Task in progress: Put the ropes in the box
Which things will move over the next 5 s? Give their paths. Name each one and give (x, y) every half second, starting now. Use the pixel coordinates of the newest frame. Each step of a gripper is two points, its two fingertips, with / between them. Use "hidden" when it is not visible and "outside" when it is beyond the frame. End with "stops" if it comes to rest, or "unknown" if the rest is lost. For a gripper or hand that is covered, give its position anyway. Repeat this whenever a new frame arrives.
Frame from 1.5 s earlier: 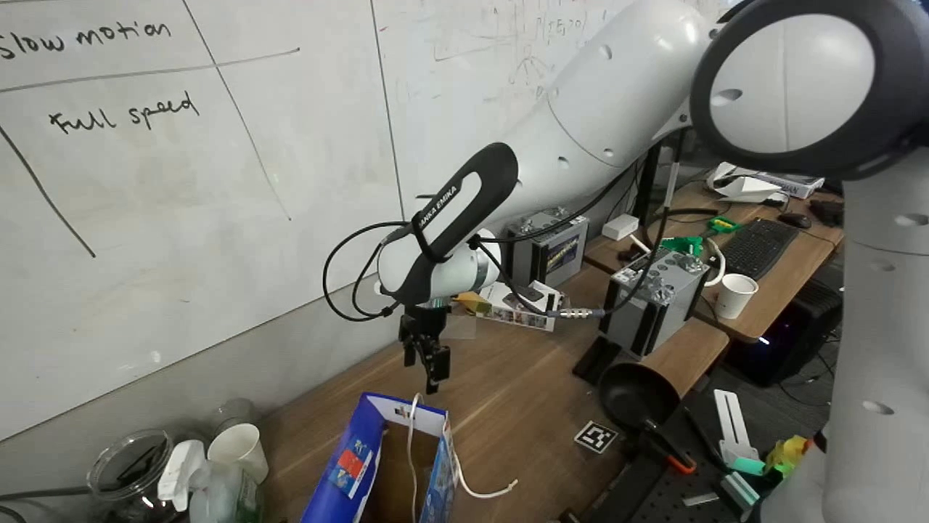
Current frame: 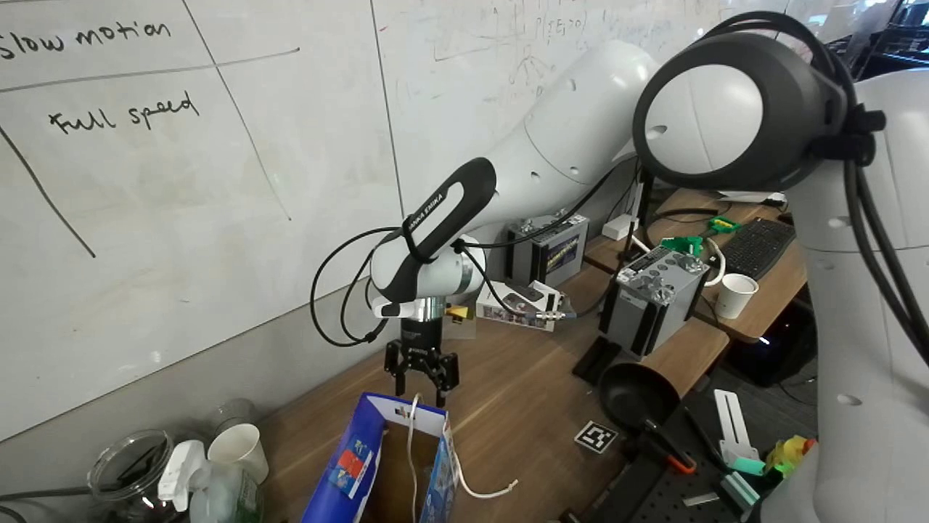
white rope: (440, 465) (440, 465) (440, 465) (440, 465) (441, 461) (418, 445) (390, 431) (378, 419) (371, 410) (362, 408) (356, 411)
gripper: (403, 394)/(440, 406) (404, 395)/(443, 405) (405, 397)/(443, 407) (417, 408)/(431, 411) (423, 407)/(426, 408) (406, 391)/(410, 391) (368, 376)/(372, 377) (337, 340)/(342, 344) (332, 318)/(336, 324) (318, 311)/(321, 317) (303, 297)/(306, 303)

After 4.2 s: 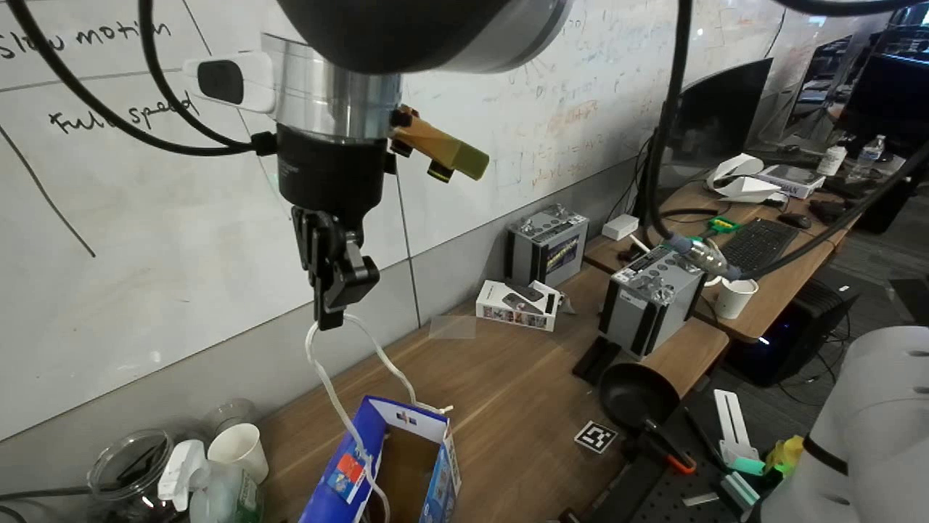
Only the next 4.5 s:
white rope: (366, 407) (360, 410) (354, 412) (357, 431) (377, 482) (388, 508) stops
gripper: (328, 317)/(331, 322) (311, 305)/(315, 312) (301, 295)/(303, 303) (309, 300)/(311, 306) (315, 302)/(320, 317) (344, 270)/(357, 318) (479, 233)/(483, 284) (604, 246)/(594, 296) (628, 274)/(590, 313) (626, 280)/(584, 316)

